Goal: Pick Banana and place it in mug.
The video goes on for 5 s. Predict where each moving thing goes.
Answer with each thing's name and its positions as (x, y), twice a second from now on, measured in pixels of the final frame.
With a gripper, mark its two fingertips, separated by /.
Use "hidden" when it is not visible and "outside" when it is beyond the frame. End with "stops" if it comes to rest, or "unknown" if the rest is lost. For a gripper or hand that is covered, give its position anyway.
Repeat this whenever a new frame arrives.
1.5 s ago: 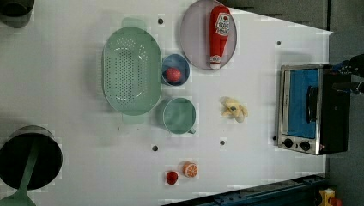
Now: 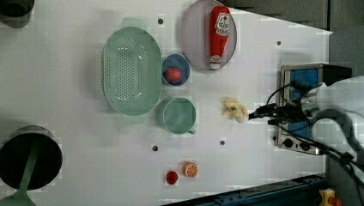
peeled toy banana: (234, 109) (234, 109) (234, 107) (243, 104) (262, 102) (282, 101) (321, 99) (272, 110) (229, 116) (201, 115) (187, 116)
robot gripper: (249, 118)/(250, 114) (236, 116)/(238, 113) (225, 116)/(227, 113) (232, 113)/(234, 110) (251, 113)/(254, 109) (271, 113)/(274, 109) (308, 115)/(311, 109) (260, 123)/(263, 118) (218, 129)/(221, 124) (191, 128)/(194, 123) (182, 128)/(185, 123)

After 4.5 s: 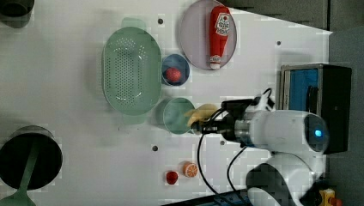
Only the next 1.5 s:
peeled toy banana: (202, 115) (188, 116) (174, 114) (174, 114)
robot gripper: (191, 128)/(195, 123) (182, 128)/(185, 123) (208, 120)/(209, 116) (291, 107)/(285, 98)

